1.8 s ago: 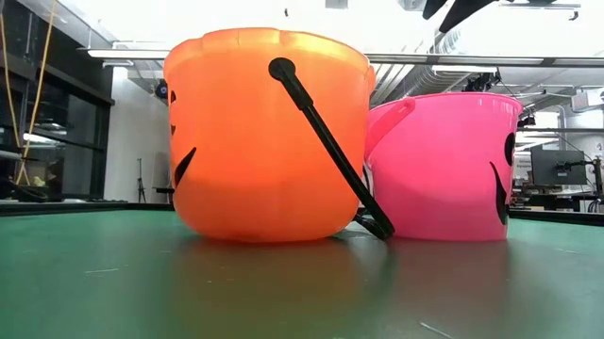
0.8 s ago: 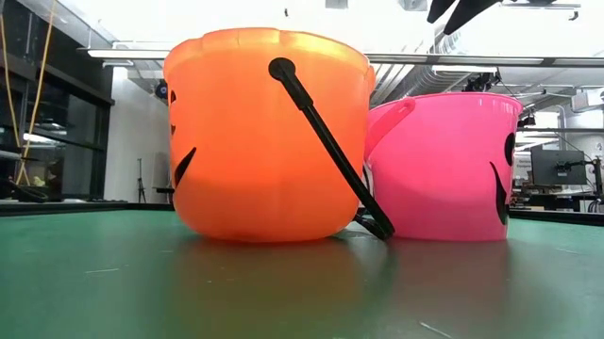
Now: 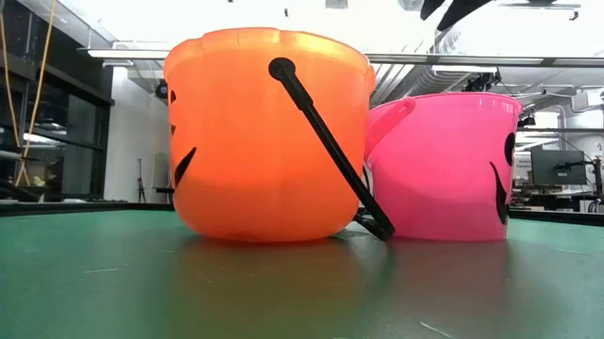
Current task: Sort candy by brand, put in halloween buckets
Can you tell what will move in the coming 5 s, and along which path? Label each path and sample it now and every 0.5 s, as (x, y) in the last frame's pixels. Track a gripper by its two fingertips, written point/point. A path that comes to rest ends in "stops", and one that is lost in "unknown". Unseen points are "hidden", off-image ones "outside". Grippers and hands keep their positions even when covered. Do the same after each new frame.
robot's left gripper: outside outside (429, 8)/outside (287, 31)/(291, 8) (214, 39)/(221, 14) (216, 41)/(223, 17) stops
robot's right gripper: (423, 21)/(440, 31) outside/(418, 13) outside/(418, 12) (474, 24)/(491, 37) outside outside outside outside outside (439, 91)/(439, 91) (447, 102)/(447, 102)

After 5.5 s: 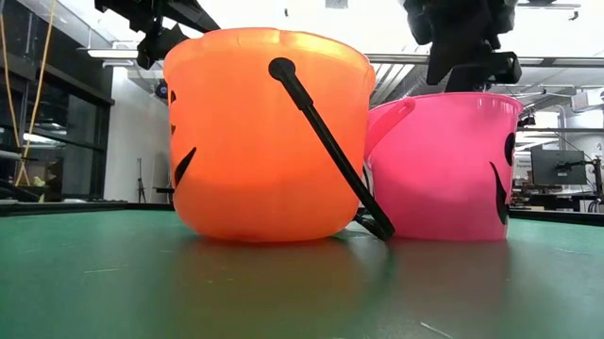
pastel candy roll: hidden hidden hidden hidden hidden hidden (54, 39) hidden (392, 65) hidden hidden
robot's left gripper: (215, 42)/(223, 20) (132, 4)/outside outside outside outside outside outside outside (381, 28)/(382, 28) (355, 37)/(361, 13) (236, 8)/outside
robot's right gripper: (432, 86)/(446, 106) (399, 35)/(416, 69) (394, 47)/(411, 77) (394, 47)/(411, 77) (394, 47)/(411, 77) (394, 47)/(411, 77) (367, 16)/(383, 52) outside outside outside outside

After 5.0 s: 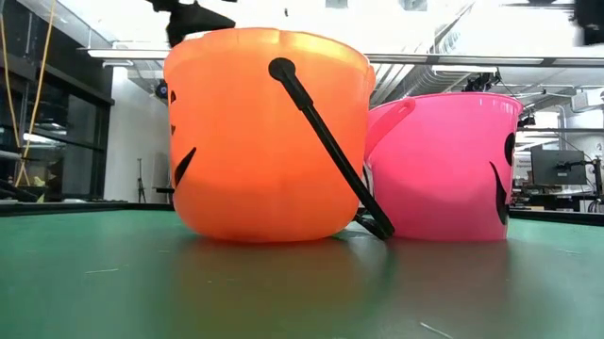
robot's left gripper: (236, 8)/outside (210, 3)/outside (211, 3)/outside (211, 4)/outside outside outside outside outside outside outside outside
robot's right gripper: outside outside outside outside outside (432, 66)/(436, 70) (472, 52)/(481, 73) (525, 29)/(536, 46) (511, 31)/(522, 47) stops

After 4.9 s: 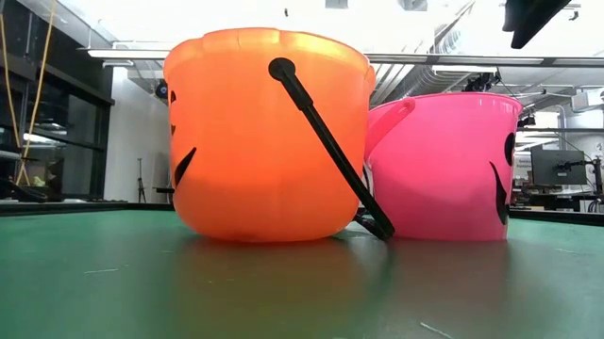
blue-grey wrapped candy: hidden hidden (276, 4) (386, 64) hidden hidden hidden hidden hidden hidden hidden
robot's left gripper: outside outside outside (381, 32)/(381, 32) (409, 57)/(416, 44) (312, 13)/outside outside outside outside outside outside
robot's right gripper: (509, 32)/(519, 47) (509, 33)/(518, 48) (486, 40)/(501, 52) (452, 43)/(473, 57) (448, 47)/(469, 60) outside outside outside outside outside (419, 54)/(420, 56)

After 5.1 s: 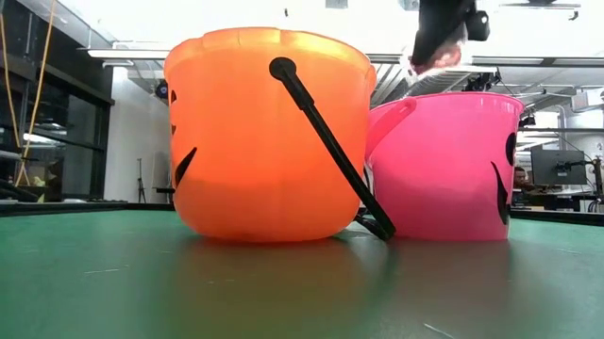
orange pumpkin bucket: (269, 135) (269, 135) (269, 135) (269, 135) (269, 135) (269, 135) (269, 135) (254, 133) (254, 133) (250, 133) (247, 133)
pink pumpkin bucket: (441, 167) (441, 167) (441, 167) (441, 167) (441, 167) (441, 167) (441, 167) (419, 156) (416, 157) (416, 163) (415, 167)
red Skittles packet: hidden hidden hidden hidden hidden hidden hidden (11, 117) (25, 209) (28, 211) (30, 213)
robot's left gripper: outside outside outside outside outside outside outside outside (8, 172)/(5, 171) (22, 153)/outside (2, 192)/outside
robot's right gripper: (418, 65)/(421, 69) (479, 72)/(479, 85) (552, 87)/(569, 121) (510, 91)/(526, 133) (510, 90)/(527, 132) (508, 89)/(525, 131) (505, 89)/(523, 131) (470, 49)/(487, 100) (465, 50)/(483, 99) (453, 24)/(465, 78) (452, 24)/(466, 78)

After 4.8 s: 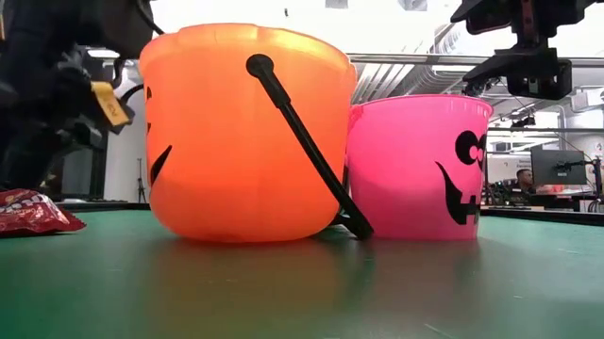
pastel candy roll: hidden (28, 179) (175, 38) (362, 12) hidden hidden hidden hidden hidden hidden hidden
robot's left gripper: (7, 181)/outside outside (160, 13)/(160, 13) outside (402, 62)/(406, 56) (267, 22)/(270, 1) (199, 12)/outside (202, 16)/outside stops
robot's right gripper: (453, 24)/(465, 78) (452, 22)/(465, 77) outside outside outside outside outside outside outside outside outside

